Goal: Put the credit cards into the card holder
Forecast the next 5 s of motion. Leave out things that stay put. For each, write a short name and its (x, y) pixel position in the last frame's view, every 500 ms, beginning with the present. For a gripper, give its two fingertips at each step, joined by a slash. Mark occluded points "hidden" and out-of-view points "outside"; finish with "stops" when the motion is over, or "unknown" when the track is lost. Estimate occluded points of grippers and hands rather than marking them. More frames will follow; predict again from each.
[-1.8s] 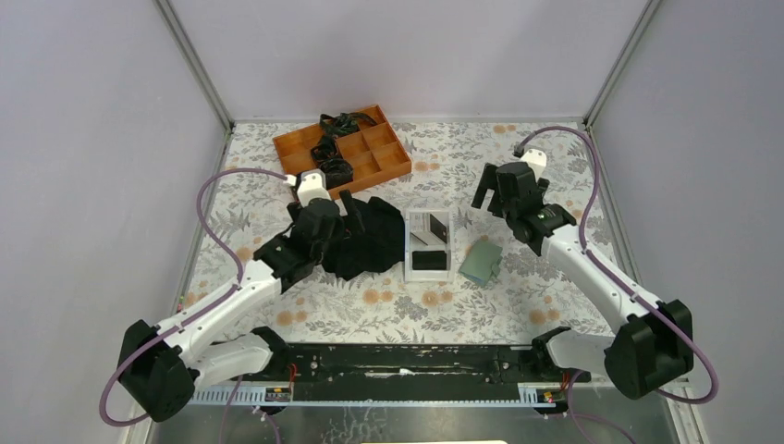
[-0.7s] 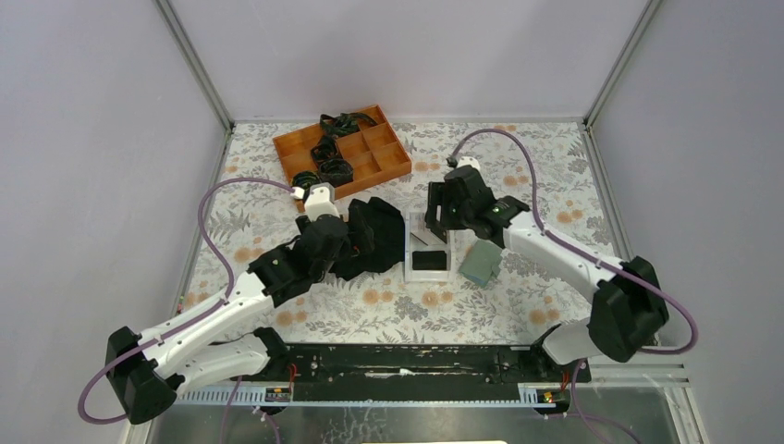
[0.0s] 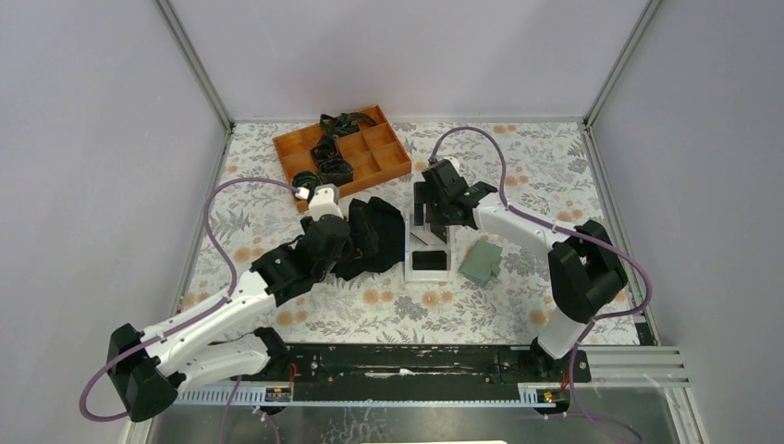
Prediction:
black cloth: (361, 238) (361, 238) (361, 238) (361, 238) (361, 238) (364, 240) (370, 245) (372, 248) stops
white card tray: (428, 245) (428, 245) (428, 245) (428, 245) (428, 245) (431, 244) (436, 243) (441, 241) (444, 237) stops
black credit card: (439, 228) (439, 228) (437, 228) (436, 227) (435, 225) (439, 221) (447, 214) (454, 206) (460, 200) (467, 200) (471, 201)
robot's left gripper: (343, 239)/(375, 235) (358, 247)/(390, 246) (378, 262)/(409, 264) (386, 262)/(415, 266) (393, 260)/(418, 263) (404, 255)/(417, 256) (410, 250)/(417, 252) (415, 240)/(421, 241) (402, 232)/(427, 236) (423, 244)/(440, 248) (420, 263)/(437, 265)
robot's right gripper: (418, 219)/(444, 218) (419, 222)/(441, 223) (422, 222)/(431, 223) (427, 220)/(429, 221) (435, 218)/(436, 218) (445, 213)/(445, 213) (450, 203)/(450, 203) (458, 195)/(458, 195) (466, 188)/(466, 188) (473, 188)/(473, 188) (476, 189)/(476, 189)

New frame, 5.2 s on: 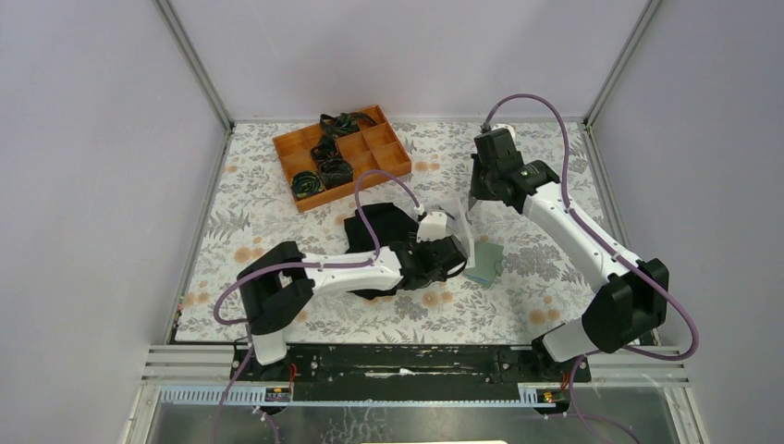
black cloth: (379, 249) (377, 250) (376, 250) (376, 250) (376, 251) (375, 252) (374, 252) (373, 252) (370, 245) (340, 220) (246, 216)
white card tray: (447, 237) (451, 229) (457, 216) (465, 200) stops
black credit card: (472, 202) (476, 203) (482, 202) (497, 201) (506, 212) (508, 226) (511, 241) (512, 249) (510, 239) (507, 224) (503, 221)
robot's left gripper: (419, 262)/(436, 264) (421, 247)/(433, 248) (430, 226)/(431, 226) (436, 208)/(442, 208) (404, 216)/(430, 216) (392, 214)/(422, 213) (374, 246)/(407, 245) (374, 258)/(404, 256) (378, 253)/(378, 253) (307, 188)/(308, 187) (212, 176)/(212, 175)
robot's right gripper: (478, 190)/(478, 190) (481, 193)/(481, 193) (488, 192)/(488, 192) (504, 190)/(504, 190) (514, 200)/(514, 200) (515, 202)/(515, 202) (521, 234)/(521, 234) (521, 237)/(521, 237) (519, 227)/(519, 227) (514, 211)/(514, 211) (511, 208)/(511, 208)

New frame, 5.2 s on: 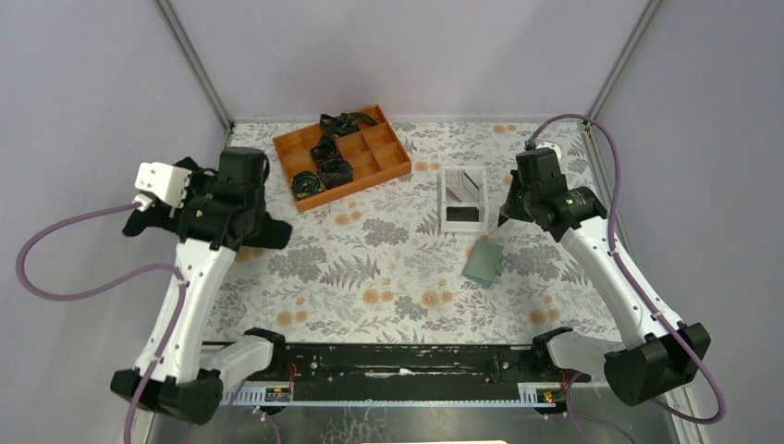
black cloth: (214, 215) (224, 239) (235, 245) (234, 238) stops
green card holder: (483, 262) (483, 262) (483, 262) (483, 262) (483, 262) (481, 262) (474, 265) (448, 273) (422, 276) stops
black credit card: (502, 220) (501, 221) (502, 234) (507, 250) (506, 252) (501, 251) (492, 253) (468, 260) (440, 262) stops
robot's left gripper: (179, 188)/(179, 186) (226, 219)/(227, 217) (244, 229)/(260, 203) (337, 222)/(363, 212) (390, 247)/(415, 246) (412, 259)/(435, 261) (413, 260)/(436, 262) (402, 270)/(426, 271) (384, 279)/(407, 278) (376, 281)/(398, 278) (385, 276)/(409, 275)
robot's right gripper: (510, 207)/(510, 207) (509, 209)/(509, 209) (509, 222)/(509, 222) (516, 240)/(516, 240) (516, 243)/(516, 243) (510, 241)/(510, 241) (501, 246)/(501, 246) (474, 256)/(474, 256) (444, 254)/(444, 254) (440, 244)/(440, 244) (447, 243)/(447, 243)

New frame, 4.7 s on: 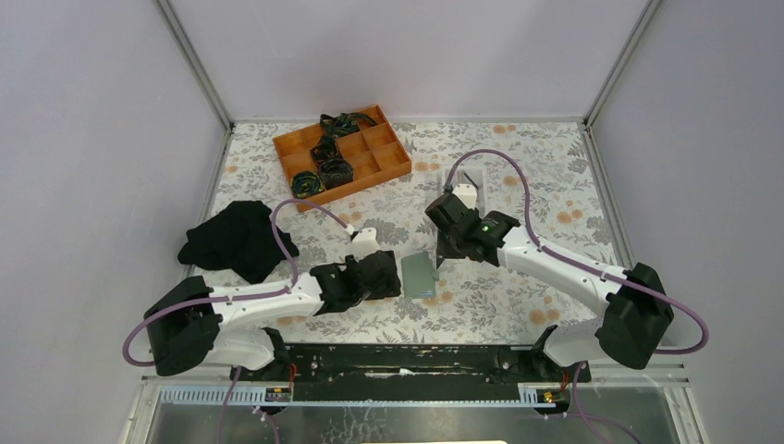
black credit card: (439, 259) (432, 260) (426, 262) (421, 262) (420, 258) (419, 254) (424, 261) (422, 276) (424, 278) (426, 275) (429, 274)
robot's left gripper: (377, 285)/(399, 283) (393, 269)/(416, 268) (397, 262)/(414, 257) (404, 261)/(412, 256) (407, 262)/(411, 258) (409, 256)/(409, 256) (412, 258)/(412, 258) (411, 269)/(411, 269) (412, 268)/(412, 268) (415, 265)/(415, 265) (418, 262)/(418, 262)
robot's right gripper: (444, 248)/(444, 248) (446, 241)/(446, 241) (438, 253)/(438, 253) (431, 260)/(431, 260) (429, 253)/(429, 253) (434, 253)/(434, 253) (438, 248)/(449, 252) (441, 238)/(452, 238) (434, 258)/(442, 257) (433, 265)/(438, 264) (432, 267)/(434, 266)

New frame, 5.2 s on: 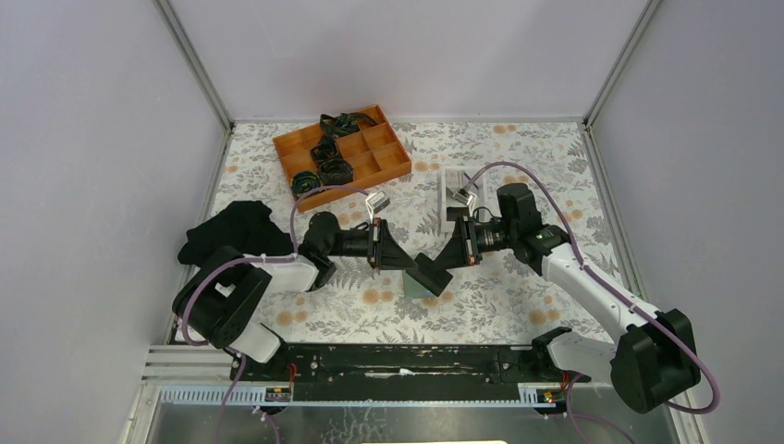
robot's left gripper: (418, 263)/(418, 263) (411, 250)/(412, 248) (396, 253)/(396, 253) (396, 271)/(396, 271) (403, 271)/(403, 271) (406, 275)/(406, 275) (402, 278)/(402, 278) (400, 280)/(400, 280) stops

